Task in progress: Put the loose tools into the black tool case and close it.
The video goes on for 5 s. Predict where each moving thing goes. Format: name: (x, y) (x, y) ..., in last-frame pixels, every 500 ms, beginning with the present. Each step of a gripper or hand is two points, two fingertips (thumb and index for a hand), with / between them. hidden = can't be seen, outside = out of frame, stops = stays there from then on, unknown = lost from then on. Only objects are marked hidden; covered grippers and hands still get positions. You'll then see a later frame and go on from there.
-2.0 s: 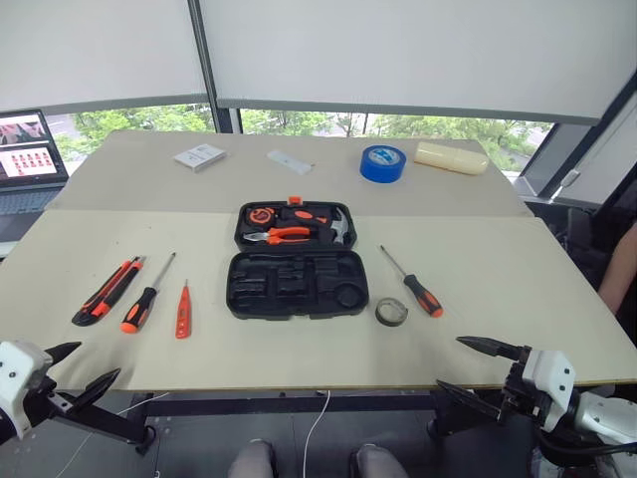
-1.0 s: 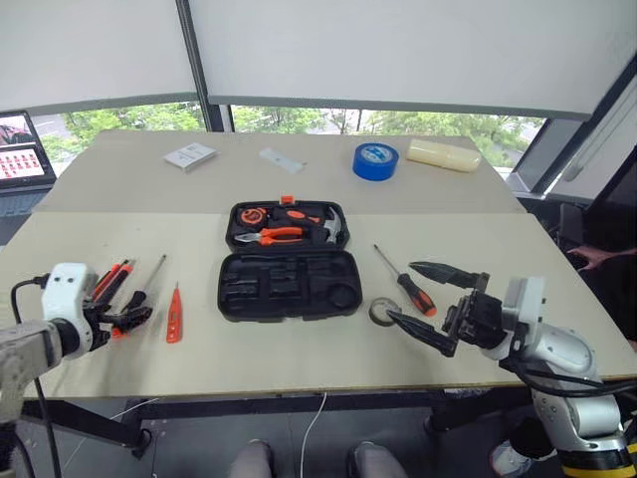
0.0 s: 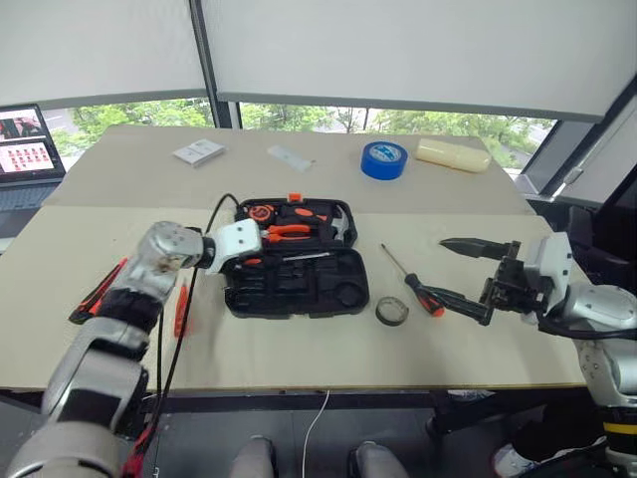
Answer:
black and orange screwdriver: (416, 284) (420, 283) (421, 283) (422, 284) (420, 285) (416, 285) (419, 283) (403, 273) (325, 241) (316, 260) (312, 267)
orange and black utility knife: (105, 289) (111, 286) (114, 285) (116, 285) (115, 287) (109, 291) (113, 288) (109, 289) (95, 297) (102, 292) (102, 293)
left gripper: (279, 256)/(280, 262) (284, 255)/(285, 261) (289, 253)/(290, 258) (292, 256)/(293, 260) (283, 253)/(286, 262) (229, 241)/(239, 276) (216, 282)/(226, 327) (222, 278)/(239, 321) (192, 265)/(221, 296) stops
right gripper: (439, 242)/(417, 288) (438, 255)/(415, 298) (438, 257)/(415, 298) (441, 265)/(416, 303) (461, 284)/(433, 316) (509, 308)/(472, 329) (465, 289)/(438, 306) (414, 282)/(407, 289) (326, 239)/(323, 245) (316, 257)/(315, 265) (315, 264)/(314, 272)
human hand on the right: outside outside outside (601, 277)/(589, 266) (617, 274)/(603, 271) outside (617, 311)/(631, 323) outside (610, 315)/(623, 333) (613, 311)/(623, 325) outside

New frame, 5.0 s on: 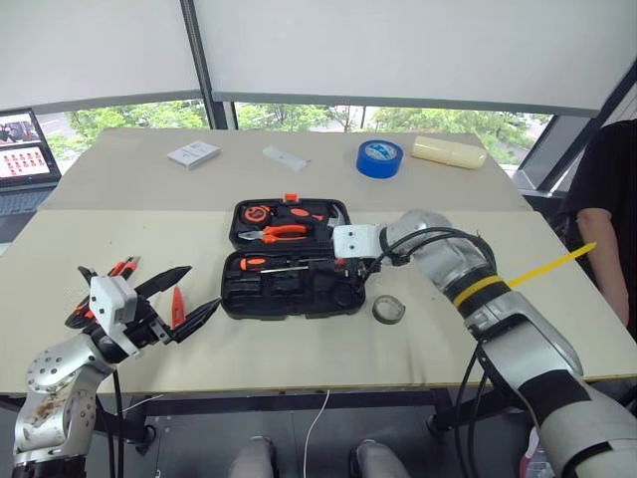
orange voltage tester pen: (178, 313) (174, 315) (175, 315) (172, 317) (169, 318) (166, 320) (168, 317) (170, 315) (165, 312) (269, 262) (269, 275)
orange and black utility knife: (102, 293) (99, 295) (99, 295) (95, 297) (91, 299) (88, 302) (91, 300) (93, 298) (94, 299) (108, 287) (105, 289)
left gripper: (192, 266)/(221, 298) (194, 271)/(223, 301) (193, 273)/(223, 302) (147, 295)/(182, 318) (91, 321)/(134, 334) (35, 347)/(86, 350) (65, 357)/(105, 355) (138, 326)/(159, 325) (163, 316)/(172, 317) (266, 265)/(268, 272) (261, 274)/(262, 282)
right gripper: (315, 264)/(314, 272) (302, 264)/(301, 269) (303, 269)/(302, 274) (311, 266)/(309, 279) (326, 260)/(323, 281) (341, 253)/(337, 284) (369, 263)/(363, 301) (376, 254)/(369, 302) (385, 253)/(376, 304) (419, 246)/(404, 296) (418, 253)/(402, 302)

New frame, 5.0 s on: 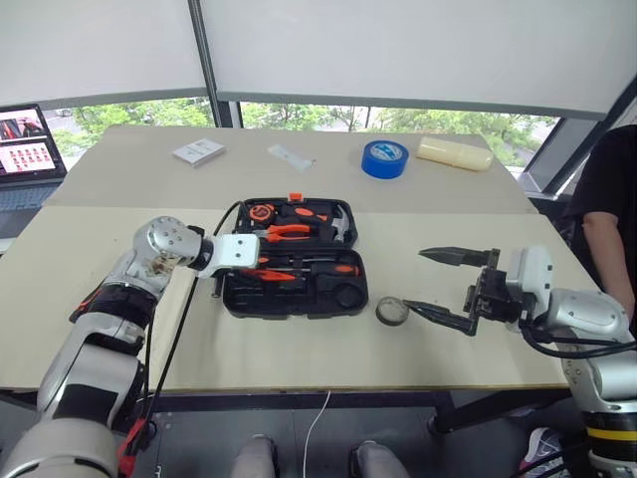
orange and black utility knife: (105, 289) (105, 290) (108, 289) (108, 289) (99, 294) (108, 289) (114, 285) (148, 264) (275, 292) (282, 296) (280, 300)
left gripper: (261, 274)/(262, 282) (263, 271)/(264, 282) (277, 259)/(279, 265) (273, 271)/(274, 275) (132, 278)/(155, 282) (29, 343)/(73, 341) (81, 306)/(107, 309) (154, 254)/(165, 267) (273, 286)/(275, 303) (279, 289)/(280, 307) (292, 248)/(295, 271)
right gripper: (418, 253)/(402, 302) (417, 249)/(399, 298) (418, 254)/(400, 302) (416, 263)/(399, 311) (406, 267)/(390, 314) (387, 272)/(372, 321) (388, 270)/(372, 320) (402, 265)/(386, 317) (419, 279)/(409, 332) stops

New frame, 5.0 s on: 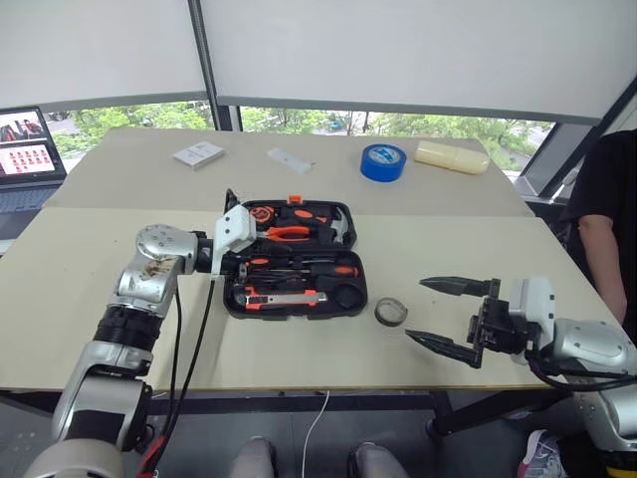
black tool case: (296, 262) (298, 262) (299, 264) (294, 265) (296, 264) (295, 264) (293, 263) (294, 263) (293, 263) (293, 267) (296, 278)
black and orange screwdriver: (284, 263) (286, 263) (287, 265) (283, 266) (285, 265) (284, 266) (282, 265) (283, 264) (282, 265) (282, 269) (284, 281)
black and orange screwdriver: (314, 271) (316, 271) (317, 273) (312, 273) (314, 273) (313, 273) (311, 272) (312, 272) (311, 272) (311, 276) (314, 287)
orange voltage tester pen: (268, 279) (270, 279) (272, 280) (267, 282) (269, 282) (268, 282) (266, 281) (266, 281) (265, 281) (265, 287) (268, 301)
orange and black utility knife: (280, 300) (282, 300) (283, 302) (278, 303) (280, 302) (279, 302) (277, 302) (278, 302) (277, 302) (277, 309) (282, 324)
small dark tape roll: (390, 312) (393, 312) (392, 313) (389, 313) (391, 313) (378, 306) (354, 292) (346, 295) (346, 297) (347, 302) (353, 315)
left gripper: (292, 248)/(295, 271) (294, 289)/(295, 293) (307, 292)/(308, 296) (246, 290)/(250, 326) (243, 294)/(249, 341) (249, 297)/(258, 344) (247, 297)/(259, 343) (244, 293)/(257, 338) (227, 278)/(238, 309) (208, 260)/(214, 264) (232, 269)/(234, 273)
right gripper: (419, 282)/(405, 331) (420, 273)/(401, 319) (420, 275)/(400, 319) (471, 310)/(447, 349) (423, 308)/(411, 349) (382, 300)/(375, 331) (349, 293)/(344, 308) (340, 294)/(335, 310) (352, 275)/(344, 302) (374, 252)/(368, 263) (360, 267)/(360, 272)

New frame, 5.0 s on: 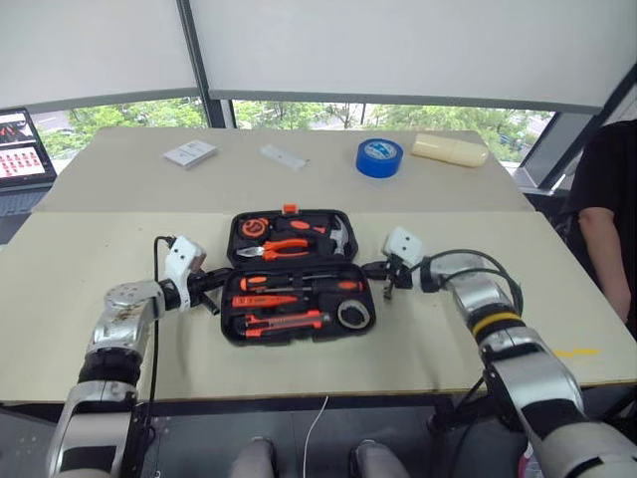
black tool case: (296, 278) (298, 302) (299, 300) (298, 300) (298, 291) (298, 277) (304, 315) (310, 324) (308, 323) (299, 294) (304, 291)
black and orange screwdriver: (284, 281) (285, 304) (286, 301) (285, 302) (285, 298) (286, 291) hidden hidden hidden hidden hidden
black and orange screwdriver: (314, 287) (317, 313) (317, 311) (317, 312) (317, 307) (317, 300) hidden hidden hidden hidden hidden
orange voltage tester pen: (268, 301) (266, 326) (268, 322) (267, 323) (267, 319) (268, 312) hidden hidden hidden hidden hidden
orange and black utility knife: (282, 324) (281, 352) (282, 348) (281, 349) (281, 345) (282, 338) hidden hidden hidden hidden hidden
small dark tape roll: (353, 315) (357, 345) (358, 342) (358, 343) (358, 339) (357, 331) hidden hidden hidden hidden hidden
left gripper: (232, 269)/(234, 273) (231, 292)/(233, 297) (218, 263)/(222, 266) (244, 263)/(244, 269) (242, 257)/(241, 265) (226, 250)/(228, 256) (193, 289)/(212, 306) (192, 280)/(202, 289) (237, 288)/(237, 295) (231, 312)/(231, 318) (287, 276)/(288, 281)
right gripper: (360, 267)/(360, 272) (370, 297)/(370, 302) (368, 264)/(364, 270) (352, 262)/(352, 269) (355, 256)/(354, 262) (362, 245)/(361, 250) (383, 285)/(378, 306) (403, 341)/(396, 353) (350, 366)/(347, 371) (353, 295)/(352, 299) (363, 320)/(362, 323)
human hand on the right: outside outside outside outside outside outside (602, 292)/(619, 319) (610, 303)/(626, 326) (607, 302)/(623, 325) (602, 297)/(618, 320) (610, 303)/(627, 327)

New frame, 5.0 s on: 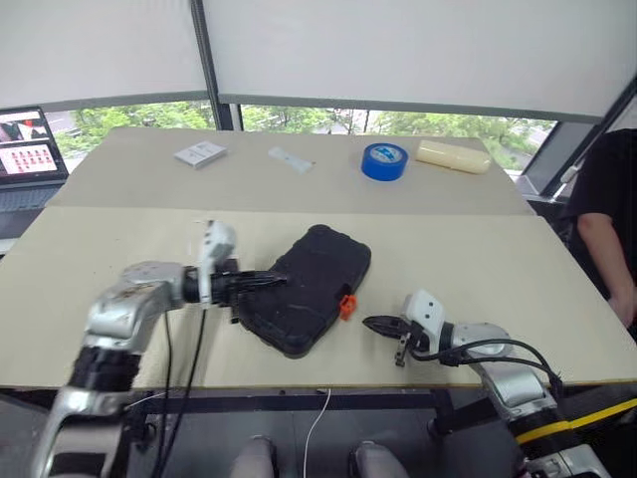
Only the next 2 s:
black tool case: (304, 291) (296, 291) (289, 291) stops
left gripper: (287, 276)/(288, 281) (293, 276)/(294, 280) (298, 276)/(299, 280) (304, 279)/(305, 283) (303, 281)/(304, 285)
right gripper: (363, 320)/(362, 323) (347, 309)/(346, 312) (331, 298)/(330, 302) (344, 305)/(343, 309) (340, 299)/(339, 303)
human hand on the right: (610, 303)/(627, 327) (601, 298)/(618, 321) (592, 293)/(608, 316) (595, 297)/(612, 320) (595, 297)/(612, 321)

